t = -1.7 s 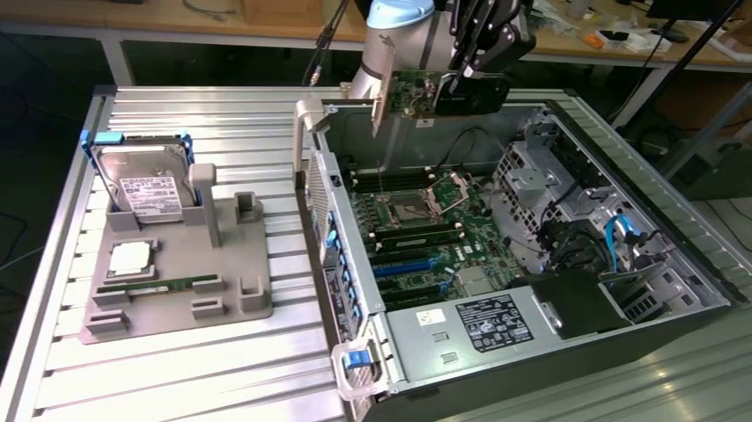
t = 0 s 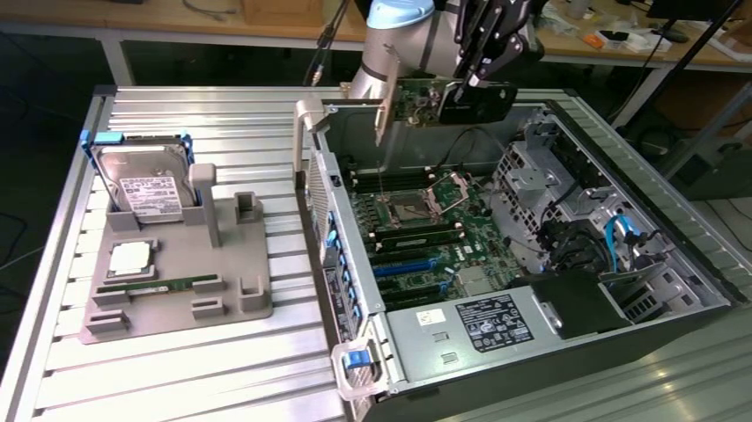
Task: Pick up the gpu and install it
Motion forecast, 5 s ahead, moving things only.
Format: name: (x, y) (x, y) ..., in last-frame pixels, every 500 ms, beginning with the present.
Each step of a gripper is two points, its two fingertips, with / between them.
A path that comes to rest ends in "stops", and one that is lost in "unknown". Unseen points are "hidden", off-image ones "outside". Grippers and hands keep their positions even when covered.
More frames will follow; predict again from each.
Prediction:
graphics card: (444, 102) (443, 106) (442, 109) (441, 113) (441, 118) (440, 122) (440, 129) (441, 136) (442, 143) (443, 151) (445, 159)
gripper: (460, 83)/(466, 92) (460, 83)/(466, 93) (459, 88)/(464, 97) (457, 95)/(462, 104) (455, 102)/(460, 111) (455, 107)/(460, 116) (456, 111)/(462, 121) (458, 118)/(464, 128) (460, 125)/(465, 135) (461, 134)/(467, 144) (463, 141)/(468, 152)

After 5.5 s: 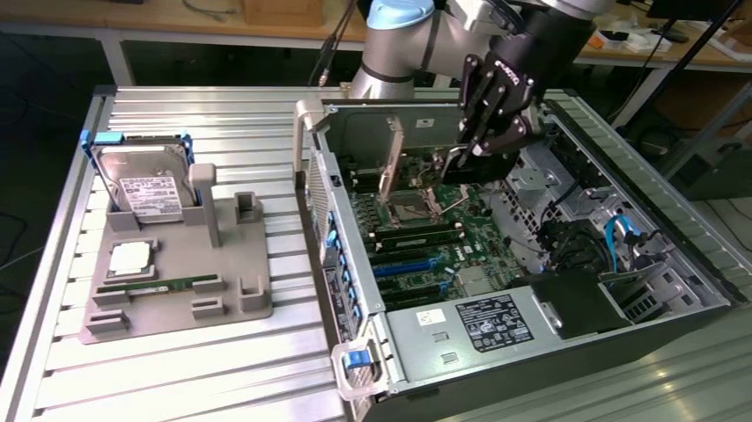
graphics card: (447, 166) (448, 174) (448, 181) (447, 186) (446, 189) (445, 190) (445, 191) (444, 192) (442, 197) (440, 201) (438, 205)
gripper: (464, 148)/(470, 159) (465, 155)/(471, 166) (465, 162)/(471, 173) (464, 167)/(470, 178) (464, 167)/(470, 178) (464, 167)/(470, 178) (464, 168)/(469, 179) (462, 173)/(467, 184) (459, 178)/(465, 189) (457, 184)/(462, 194) (454, 188)/(460, 199)

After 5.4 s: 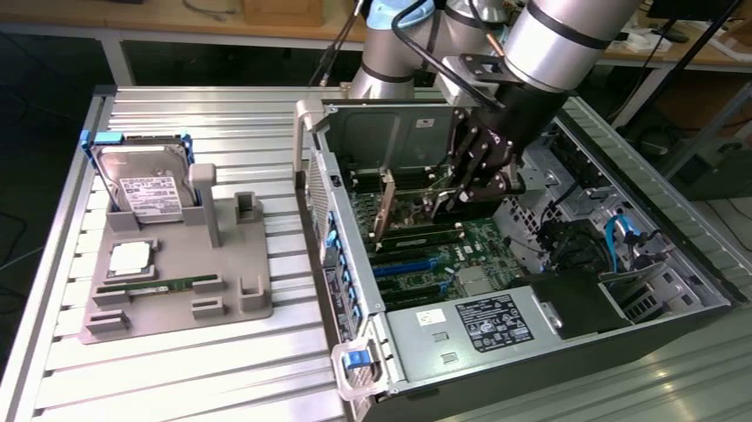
graphics card: (436, 209) (434, 212) (432, 216) (430, 220) (428, 223) (425, 227) (423, 228) (420, 228) (419, 229) stops
gripper: (453, 192)/(458, 202) (451, 195)/(456, 206) (450, 199)/(454, 209) (448, 202)/(452, 213) (446, 206)/(451, 217) (444, 210)/(449, 220) (440, 213)/(445, 224) (433, 214)/(438, 225) stops

